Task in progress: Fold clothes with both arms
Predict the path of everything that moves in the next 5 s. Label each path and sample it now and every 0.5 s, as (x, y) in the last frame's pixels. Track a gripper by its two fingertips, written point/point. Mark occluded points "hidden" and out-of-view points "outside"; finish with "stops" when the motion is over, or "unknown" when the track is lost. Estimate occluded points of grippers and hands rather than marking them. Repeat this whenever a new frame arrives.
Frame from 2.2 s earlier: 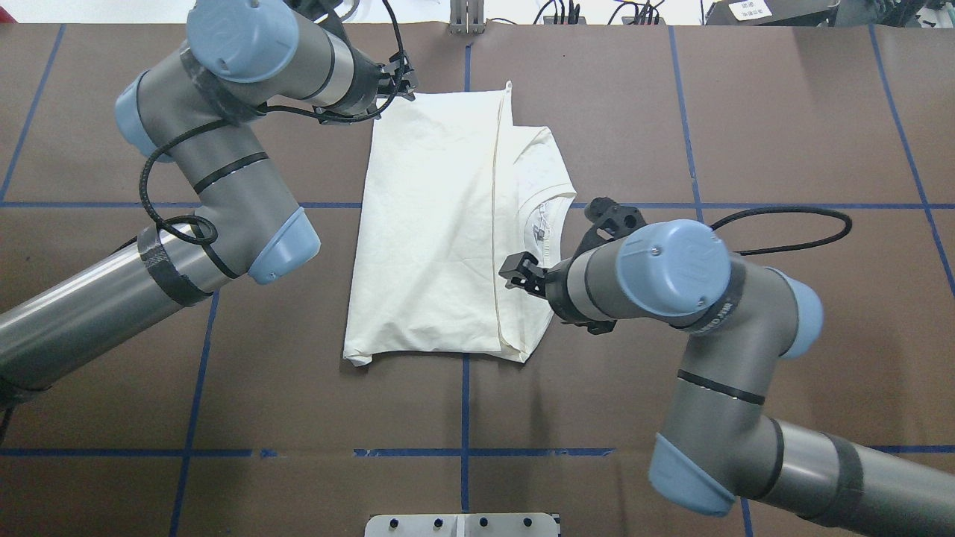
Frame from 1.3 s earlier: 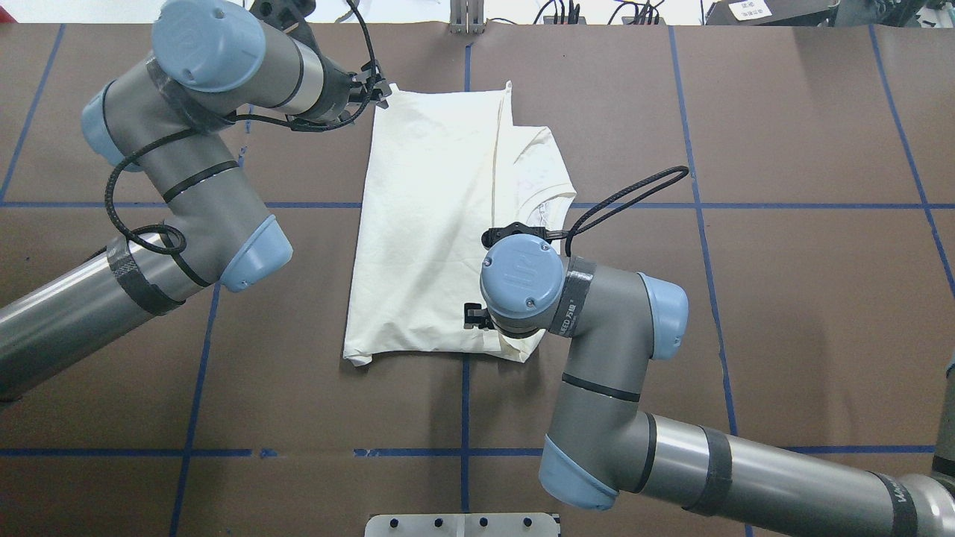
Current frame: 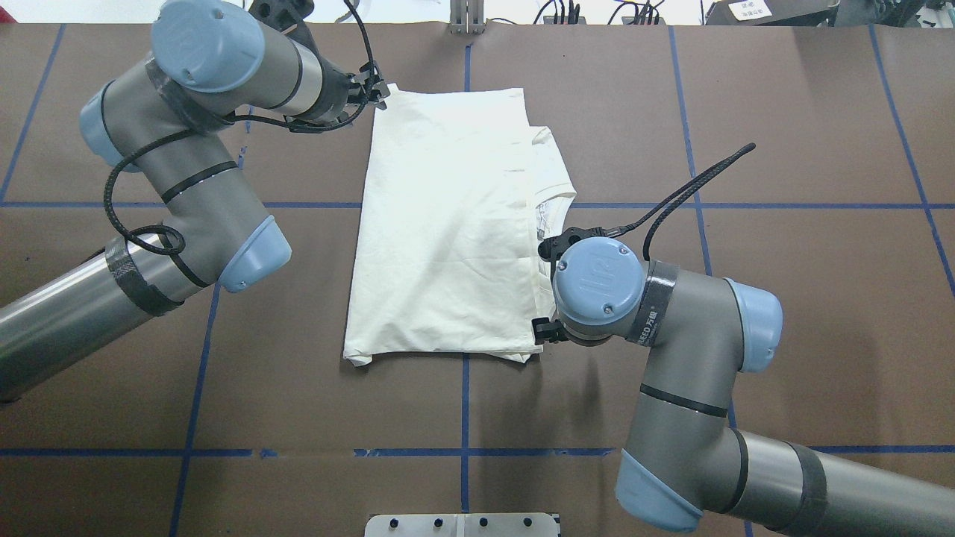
white T-shirt: (454, 227) (454, 227) (454, 227) (454, 227) (455, 229) (457, 233) (459, 237) (467, 246) (475, 256) (482, 271) (488, 288)
robot's left gripper: (350, 119)/(381, 103) (350, 119)/(381, 103) (346, 123)/(377, 106) (346, 124)/(377, 106) (346, 125)/(377, 107) (346, 126)/(376, 108) (339, 225)/(368, 204) (353, 358)/(383, 335) (362, 389)/(389, 368) (370, 385)/(383, 375) (369, 380)/(371, 379)
robot's right gripper: (548, 333)/(604, 326) (508, 326)/(555, 347) (513, 339)/(542, 357) (520, 346)/(544, 361) (523, 352)/(534, 359) (523, 353)/(524, 354) (541, 373)/(543, 374) (548, 383)/(550, 384) (551, 384)/(553, 385) (551, 384)/(552, 385) (553, 405)/(554, 406)

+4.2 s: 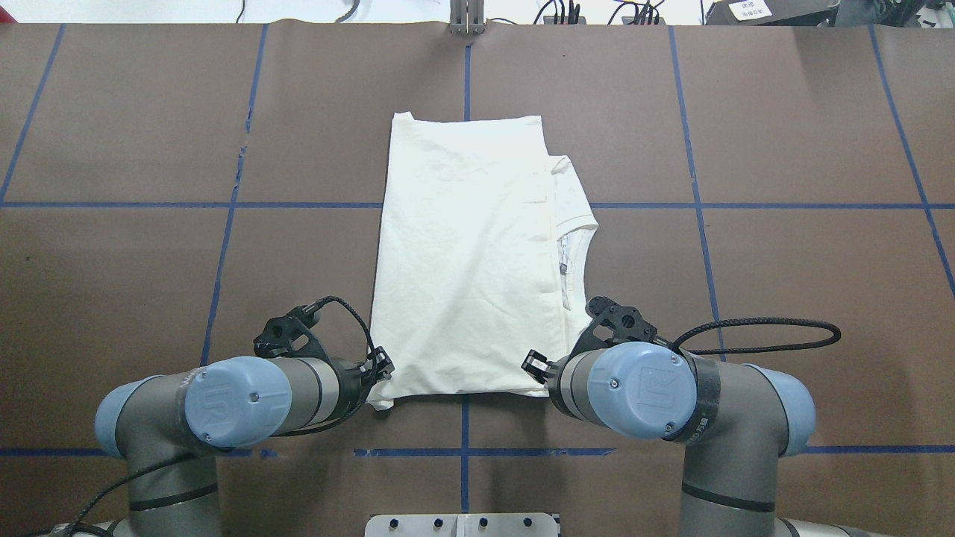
white T-shirt: (477, 260) (484, 277) (491, 295) (495, 292) (499, 268) (506, 258) (513, 250) stops
robot's left gripper: (363, 389)/(388, 370) (375, 380)/(377, 378) (356, 385)/(358, 384) (376, 385)/(378, 384) (384, 290)/(386, 289) (415, 225)/(417, 224) (434, 199)/(436, 198) (424, 186)/(427, 185) (416, 180)/(430, 172) (420, 176)/(433, 169) (441, 196)/(441, 196)
robot's right gripper: (551, 384)/(553, 385) (550, 385)/(552, 386) (560, 428)/(562, 429) (565, 435)/(567, 436) (579, 340)/(581, 341) (592, 259)/(594, 260) (593, 231)/(595, 232) (591, 217)/(592, 218) (592, 211)/(595, 213) (571, 178)/(614, 202) (559, 186)/(609, 212)

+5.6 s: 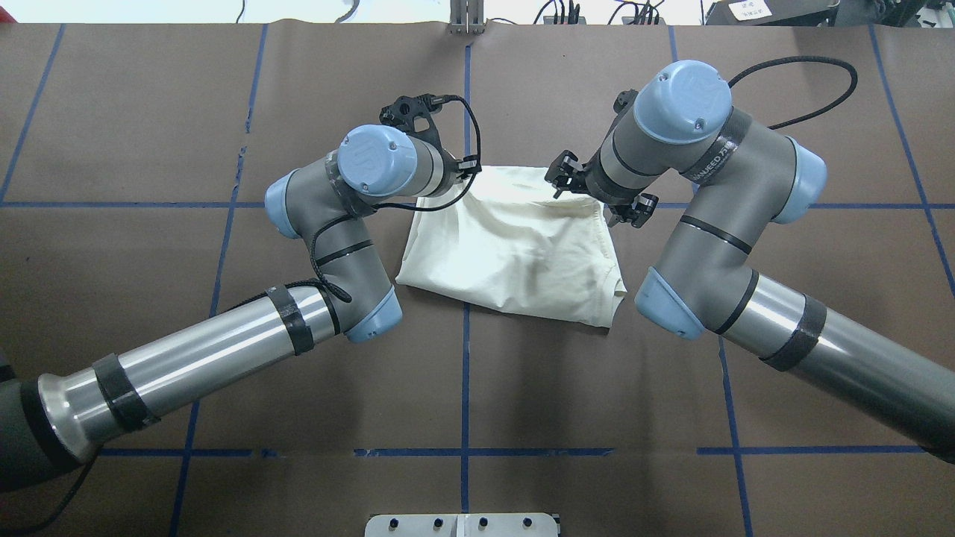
white T-shirt: (513, 243) (513, 243) (505, 243) (495, 242) (485, 242) stops
robot's left gripper: (458, 177)/(458, 177) (455, 159)/(455, 159) (446, 228)/(446, 228) (423, 248)/(423, 247) (389, 230)/(389, 230) (349, 202)/(349, 202) (323, 177)/(323, 177) (293, 172)/(293, 172) stops
robot's right gripper: (560, 195)/(609, 221) (560, 205)/(610, 231) (557, 205)/(606, 231) (556, 204)/(606, 230) (553, 205)/(603, 231) (530, 210)/(579, 237) (487, 231)/(522, 254) (464, 237)/(464, 237) (471, 215)/(471, 215) (520, 159)/(520, 159) (550, 129)/(550, 129)

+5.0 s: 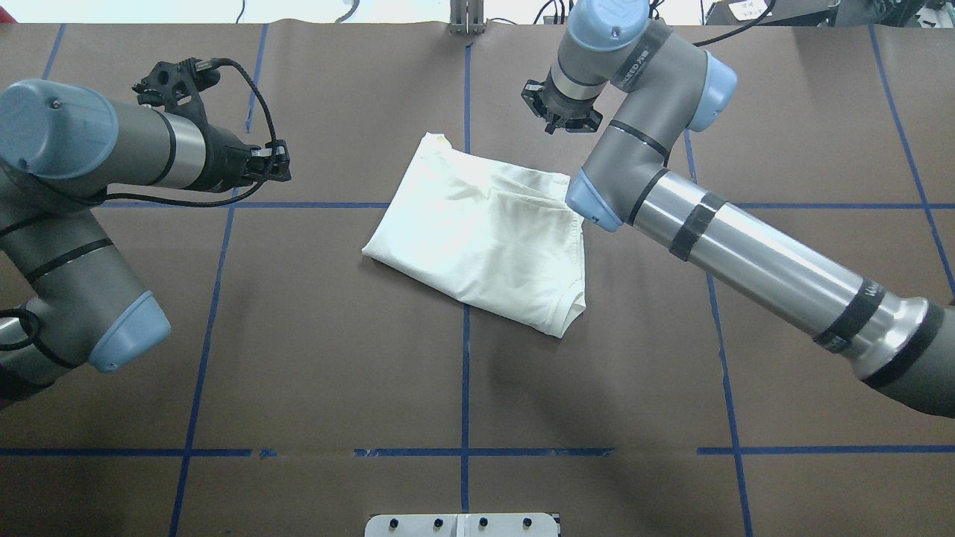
robot's left gripper: (286, 173)/(286, 173) (221, 160)/(221, 160) (58, 138)/(58, 139) outside outside outside outside outside outside outside outside
robot's right gripper: (554, 129)/(554, 129) (690, 121)/(690, 121) (886, 141)/(886, 141) outside outside outside stops

